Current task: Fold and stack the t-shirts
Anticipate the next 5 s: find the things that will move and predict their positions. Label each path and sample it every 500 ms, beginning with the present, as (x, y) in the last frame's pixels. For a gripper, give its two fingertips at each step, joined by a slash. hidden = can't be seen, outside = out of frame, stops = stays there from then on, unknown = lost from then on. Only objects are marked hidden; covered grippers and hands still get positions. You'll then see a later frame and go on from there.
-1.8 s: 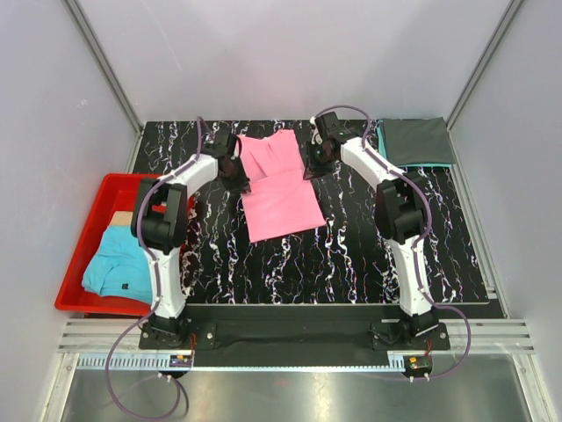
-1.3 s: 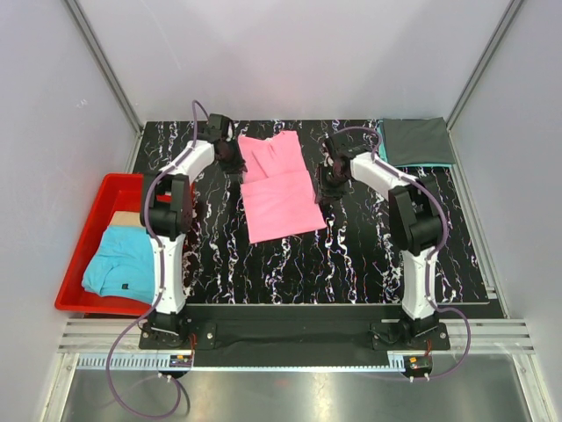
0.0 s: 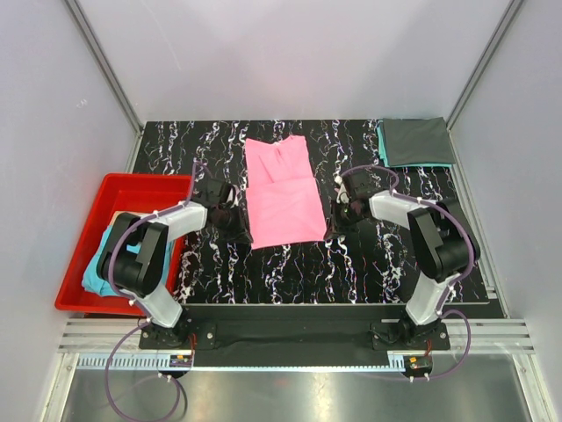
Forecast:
pink t-shirt: (283, 193) (297, 206) (299, 207) stops
robot's left gripper: (249, 241)/(252, 240) (253, 248)/(253, 248) (263, 188)/(264, 187) (275, 189)/(276, 188) (275, 184)/(276, 184) (274, 184)/(275, 184) (273, 185)/(274, 184) (261, 181)/(270, 176) (245, 262)/(259, 259) (254, 268)/(266, 264) (261, 267)/(270, 265)
robot's right gripper: (326, 238)/(326, 238) (336, 257)/(336, 257) (335, 252)/(343, 255) (339, 253)/(339, 253) (339, 255)/(341, 255) (342, 256)/(342, 256) (343, 258)/(343, 258) (337, 261)/(344, 265) stops

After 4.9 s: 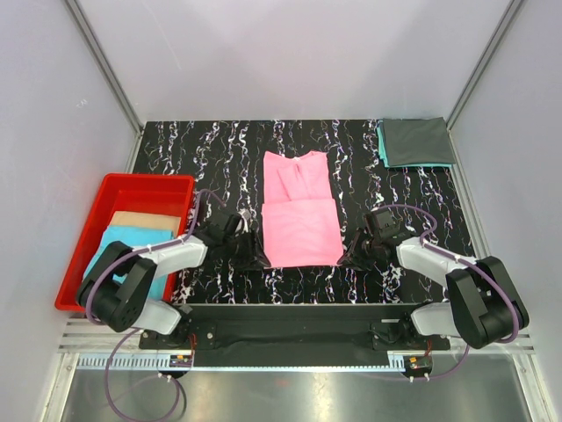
pink t-shirt: (300, 211) (301, 215) (302, 226) (302, 221) (300, 210) (297, 197) (295, 173) (297, 171) (300, 183) (300, 216) (300, 234)
robot's left gripper: (261, 268)/(269, 265) (265, 267)/(265, 267) (267, 275)/(267, 275) (262, 268)/(262, 268) (259, 210)/(259, 210) (262, 167)/(262, 167) (267, 140)/(267, 140) (264, 146)/(264, 146) (262, 207)/(262, 207) (255, 266)/(255, 266) (250, 274)/(250, 274)
robot's right gripper: (339, 263)/(343, 265) (344, 264)/(344, 264) (345, 273)/(345, 273) (349, 270)/(349, 270) (344, 218)/(344, 218) (338, 180)/(338, 180) (334, 156)/(334, 156) (336, 165)/(336, 165) (337, 219)/(337, 219) (342, 260)/(342, 260) (344, 278)/(344, 278)

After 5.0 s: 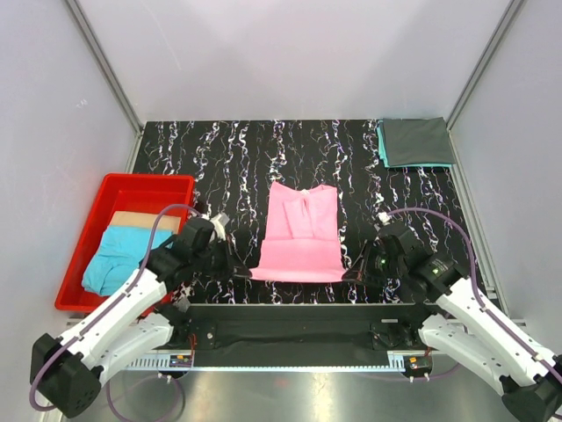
pink t-shirt: (300, 236) (301, 221) (300, 194) (307, 188) (308, 187) (308, 187) (307, 187) (306, 190) (305, 198) (304, 205) (305, 207)
robot's left gripper: (250, 273)/(250, 273) (260, 213)/(260, 213) (271, 152)/(271, 152) (288, 142)/(290, 141) (272, 149)/(277, 147) (264, 183)/(272, 181) (267, 185)/(274, 184) (270, 198)/(270, 198) (254, 199)/(262, 196) (265, 203)/(273, 200) (275, 205)/(275, 205)
robot's right gripper: (344, 278)/(344, 278) (345, 232)/(345, 232) (347, 185)/(347, 185) (350, 177)/(356, 180) (347, 180)/(366, 189) (334, 201)/(349, 210) (319, 205)/(333, 217) (327, 216)/(327, 216) (334, 219)/(347, 226) (330, 214)/(343, 222) (331, 216)/(335, 218)

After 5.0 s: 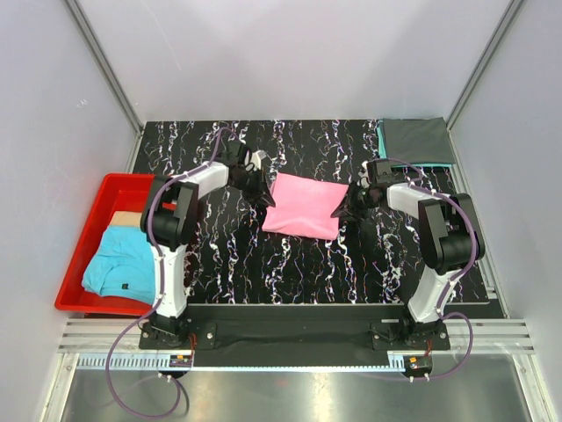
pink t-shirt: (305, 207) (300, 211) (297, 212) (297, 213) (297, 213) (299, 210) (296, 203) (293, 202) stops
robot's left gripper: (275, 204)/(275, 204) (267, 206)/(267, 206) (256, 213)/(264, 211) (274, 200)/(281, 198) (258, 209)/(269, 206) (271, 199)/(271, 199) (268, 190)/(268, 190) (260, 194)/(261, 194) (249, 184)/(257, 182) (267, 181)/(273, 178) (267, 192)/(272, 190)
robot's right gripper: (333, 216)/(334, 217) (332, 214)/(332, 214) (330, 216)/(340, 222) (325, 202)/(329, 204) (323, 205)/(337, 211) (330, 195)/(334, 197) (326, 187)/(326, 187) (319, 177)/(321, 179) (321, 171)/(332, 179) (302, 189)/(302, 189) (292, 222)/(292, 222)

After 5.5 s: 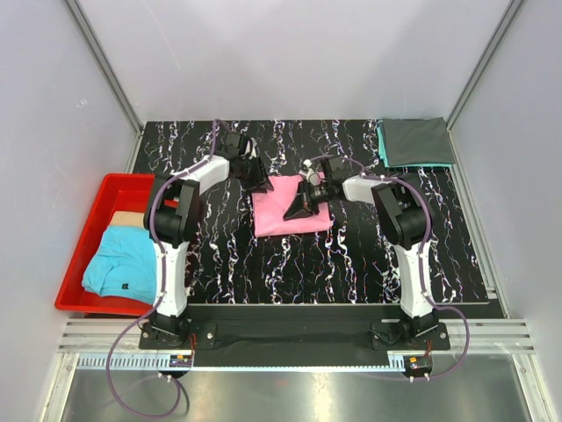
pink t-shirt: (291, 205) (292, 207) (291, 207) (291, 208) (291, 208) (291, 208) (291, 208) (287, 206) (282, 203) (284, 195) (284, 195)
robot's left gripper: (266, 191)/(272, 188) (262, 192)/(268, 190) (256, 180)/(262, 178) (262, 237)/(266, 236) (249, 226)/(256, 224) (258, 211)/(265, 208) (250, 198)/(261, 195) (254, 195)/(254, 195) (249, 193)/(249, 193) (256, 179)/(256, 179) (256, 179)/(256, 179)
robot's right gripper: (285, 218)/(285, 218) (282, 232)/(282, 232) (288, 218)/(288, 218) (317, 230)/(317, 230) (322, 229)/(324, 230) (319, 192)/(326, 195) (316, 187)/(324, 190) (308, 181)/(319, 186) (306, 178)/(320, 183) (307, 174)/(323, 181) (305, 172)/(322, 180)

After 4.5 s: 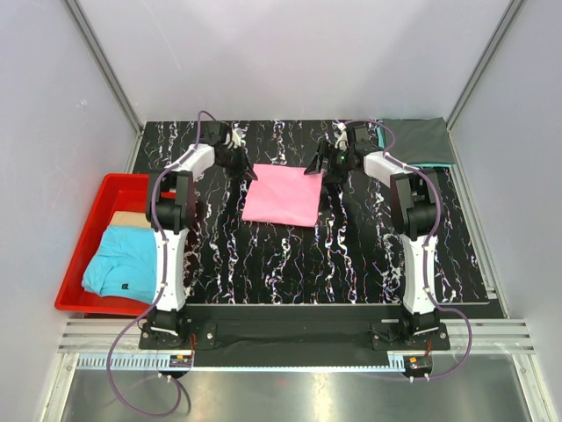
pink t-shirt: (284, 195) (284, 195) (284, 195) (284, 195) (288, 197) (305, 190) (346, 173) (371, 162) (384, 161) (374, 165) (341, 204)
robot's left gripper: (256, 179)/(256, 179) (256, 179)/(256, 179) (256, 179)/(256, 179) (257, 179)/(257, 179) (257, 180)/(257, 180) (256, 176)/(261, 171) (274, 205)/(281, 203) (277, 207)/(284, 205) (282, 200)/(289, 198) (285, 192)/(292, 188) (263, 200)/(271, 195)
robot's right gripper: (307, 175)/(323, 181) (305, 172)/(322, 180) (305, 173)/(320, 183) (305, 180)/(318, 189) (314, 191)/(314, 191) (329, 178)/(329, 178) (371, 157)/(371, 157) (404, 130)/(404, 130) (402, 140)/(402, 140) (373, 151)/(373, 151) (339, 235)/(342, 235)

